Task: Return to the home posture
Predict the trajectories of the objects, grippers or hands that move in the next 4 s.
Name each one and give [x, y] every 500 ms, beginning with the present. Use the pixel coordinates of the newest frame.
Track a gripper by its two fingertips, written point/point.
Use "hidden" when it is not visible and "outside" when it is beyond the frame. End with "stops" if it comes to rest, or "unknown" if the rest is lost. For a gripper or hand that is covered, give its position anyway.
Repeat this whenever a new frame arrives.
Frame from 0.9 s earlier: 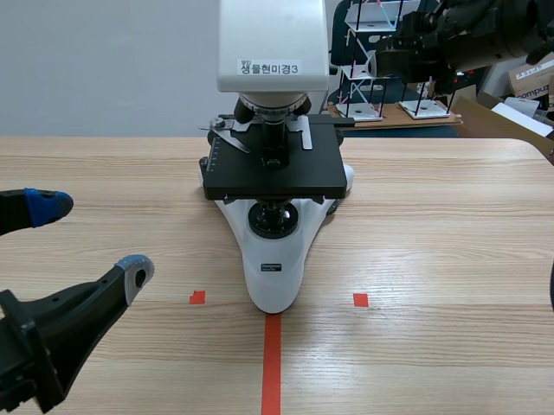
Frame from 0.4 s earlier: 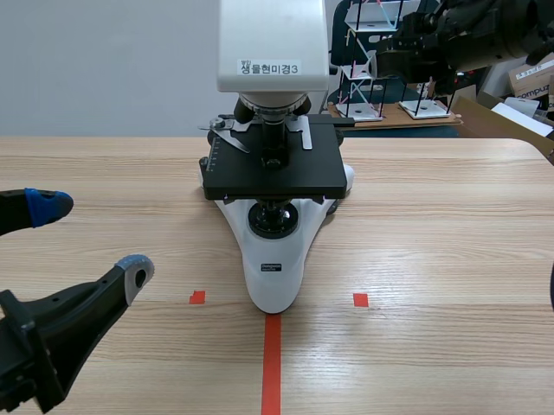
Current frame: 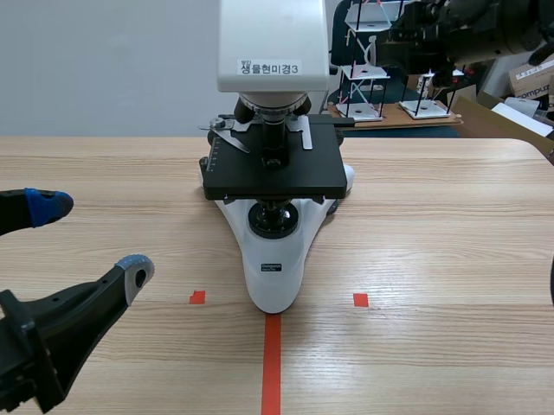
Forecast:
right gripper: [379, 50]/[368, 52] [462, 50]/[449, 48] [480, 158]/[464, 161] [478, 208]/[417, 252] [477, 209]/[406, 263] stops

